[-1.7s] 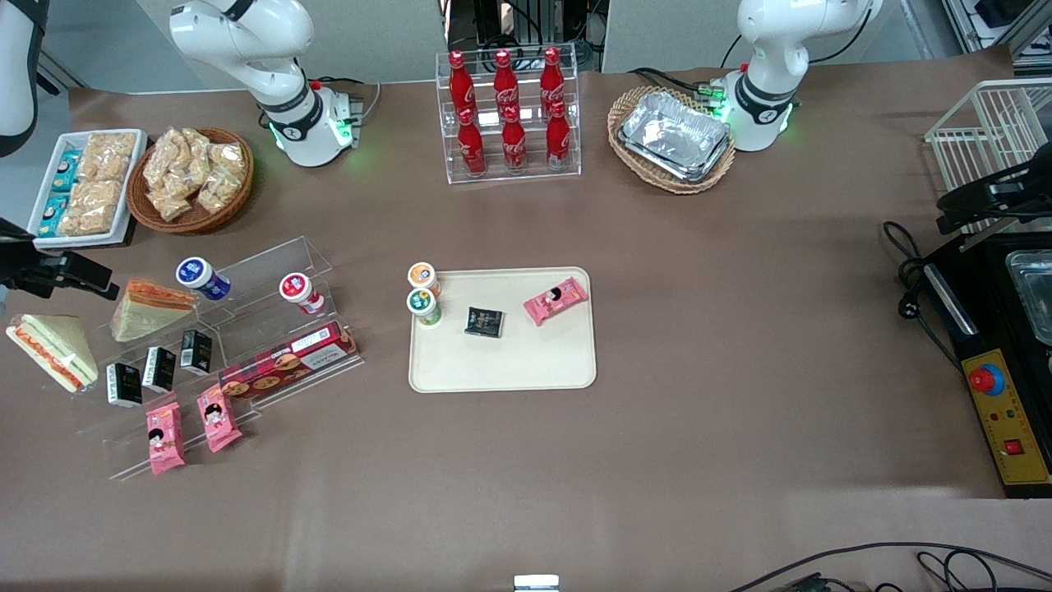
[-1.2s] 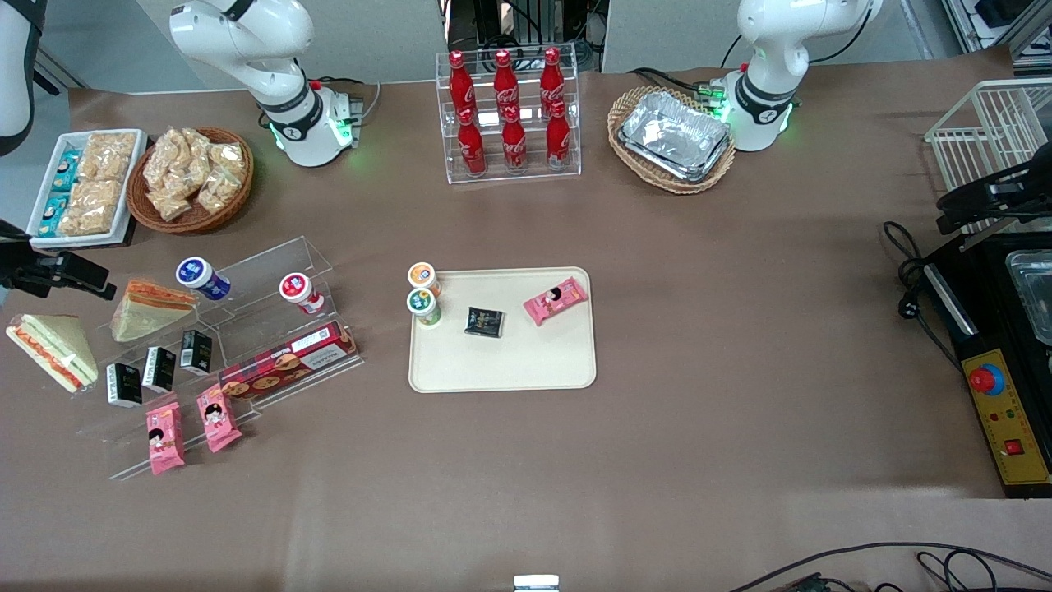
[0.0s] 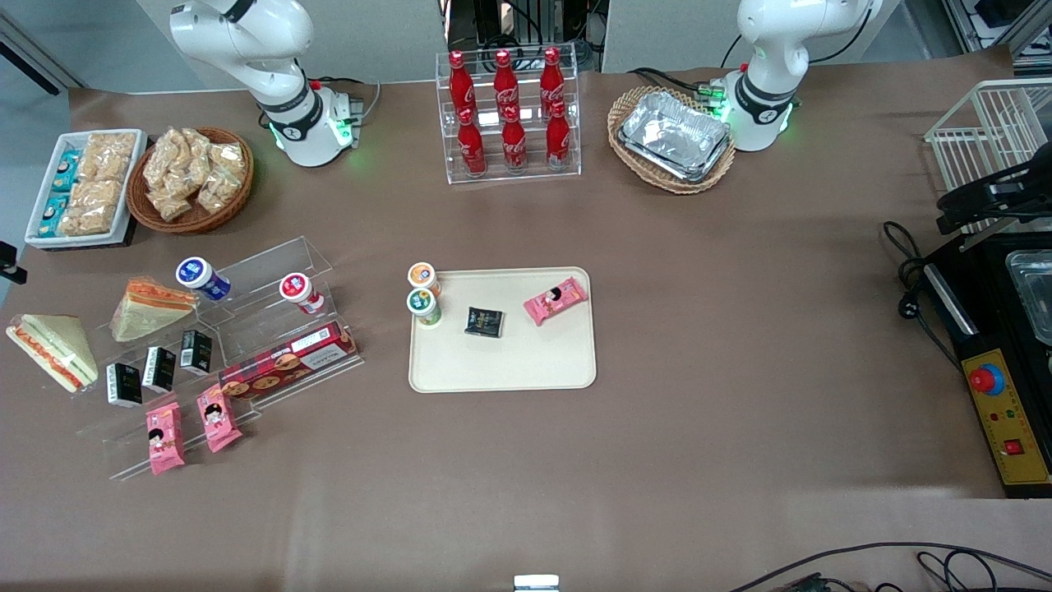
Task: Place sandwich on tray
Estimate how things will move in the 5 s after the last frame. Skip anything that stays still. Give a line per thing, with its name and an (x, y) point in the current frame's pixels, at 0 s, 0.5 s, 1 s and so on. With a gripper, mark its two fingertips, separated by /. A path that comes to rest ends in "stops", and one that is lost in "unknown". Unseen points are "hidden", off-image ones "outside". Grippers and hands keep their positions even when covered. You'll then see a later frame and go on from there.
wrapped triangular sandwich: (54, 350) (54, 350) (54, 350) (54, 350) (60, 351) (50, 357) (21, 358) (11, 320) (102, 300) (224, 278) (334, 284)
gripper: outside/(26, 279) outside/(12, 288) outside/(38, 309) (13, 341)/(65, 316) (34, 342)/(71, 324) (40, 346)/(61, 336) (5, 340)/(19, 335) outside (85, 283)/(95, 285) (216, 264)/(225, 271) (342, 271)/(346, 282)

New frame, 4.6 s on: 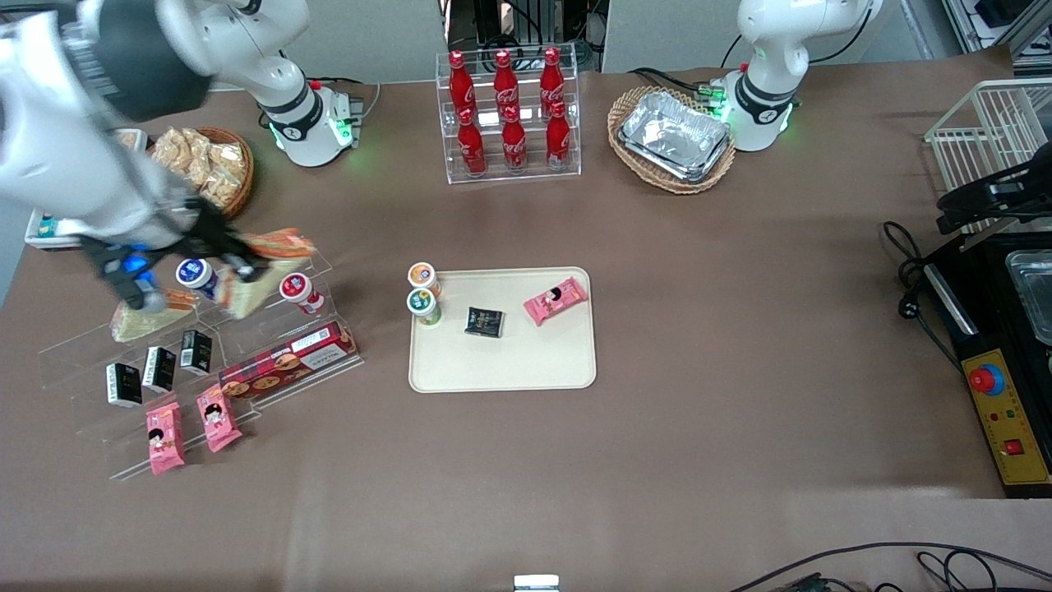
wrapped triangular sandwich: (261, 271) (360, 289) (429, 315) (469, 337) (489, 355) (500, 364) stops
gripper: (257, 257)/(265, 266) (368, 280)/(371, 291) (446, 307)/(448, 317) (481, 340)/(481, 350) (499, 351)/(500, 360) (508, 359)/(508, 368) (509, 365)/(510, 375) (510, 352)/(511, 388) (511, 304)/(513, 349) (440, 257)/(458, 304) (348, 271)/(377, 315)

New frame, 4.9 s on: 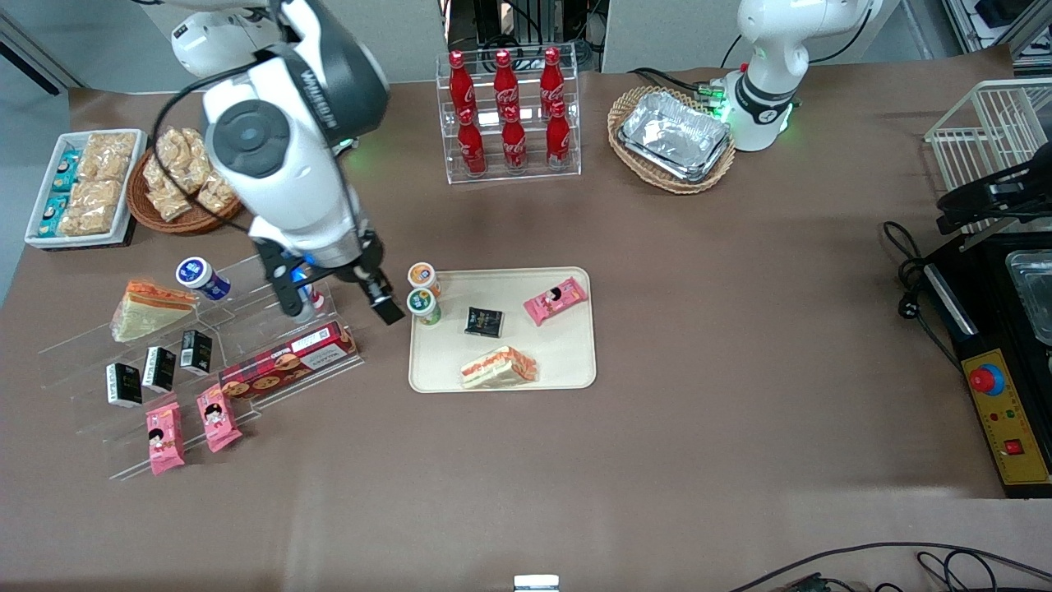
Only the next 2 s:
gripper: (373, 267)/(397, 314) (250, 275)/(290, 311) (159, 269)/(211, 294) (108, 260)/(166, 278) (66, 260)/(129, 271)

